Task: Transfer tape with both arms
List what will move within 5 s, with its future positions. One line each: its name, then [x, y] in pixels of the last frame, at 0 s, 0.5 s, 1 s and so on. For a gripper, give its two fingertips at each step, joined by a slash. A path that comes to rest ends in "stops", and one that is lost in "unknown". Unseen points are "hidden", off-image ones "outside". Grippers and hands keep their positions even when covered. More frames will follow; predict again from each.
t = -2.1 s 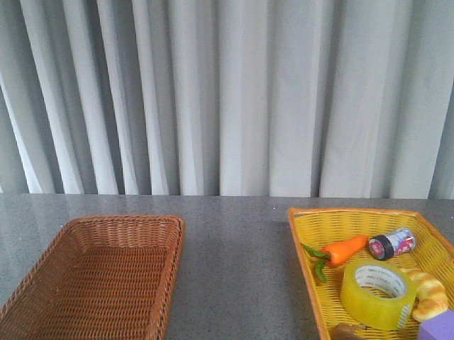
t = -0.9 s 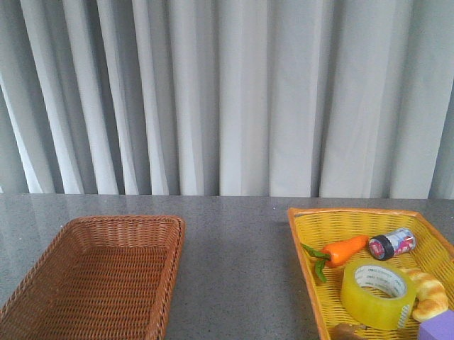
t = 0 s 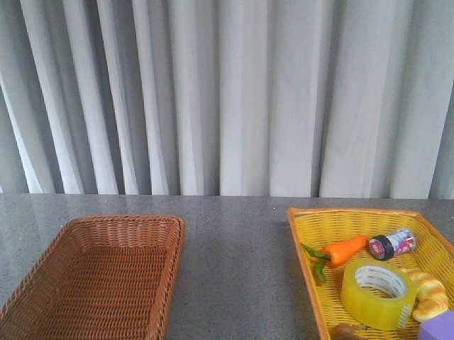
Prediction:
yellow tape roll: [378, 295] [378, 295] [378, 295] [378, 295] [378, 295] [378, 295] [378, 295] [380, 296] [384, 296] [357, 262] [310, 258]
robot's right gripper: outside outside outside outside outside [399, 284]/[438, 276] [347, 280]/[378, 272] [341, 303]/[362, 297] [349, 300]/[360, 297] [340, 248]/[351, 245] [246, 281]/[256, 274]

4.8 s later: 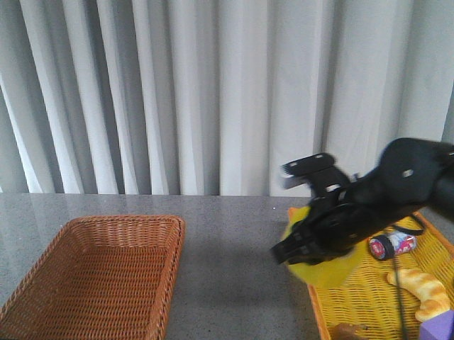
yellow tape roll: [324, 249] [290, 273] [255, 297] [241, 305] [241, 304] [240, 304] [240, 304] [240, 304] [240, 304] [238, 297] [202, 268]
robot's left gripper: outside outside outside outside outside [41, 334]/outside [175, 269]/[200, 303] [242, 286]/[264, 314] [255, 312]/[274, 336] [259, 321]/[268, 332] [239, 253]/[248, 264]
robot's right gripper: [285, 257]/[296, 252] [214, 299]/[224, 290] [212, 319]/[224, 308] [216, 264]/[236, 250] [302, 285]/[324, 272] outside outside stops

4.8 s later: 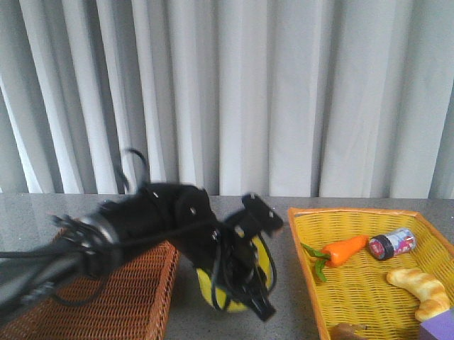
yellow tape roll: [233, 274] [129, 253] [88, 256] [99, 279] [100, 291] stops
robot's left gripper: [255, 289]/[263, 300] [142, 214]/[152, 221] [118, 270]/[128, 275] [126, 292]/[136, 298] [116, 275]/[140, 288] [69, 233]/[100, 246] outside outside outside outside outside

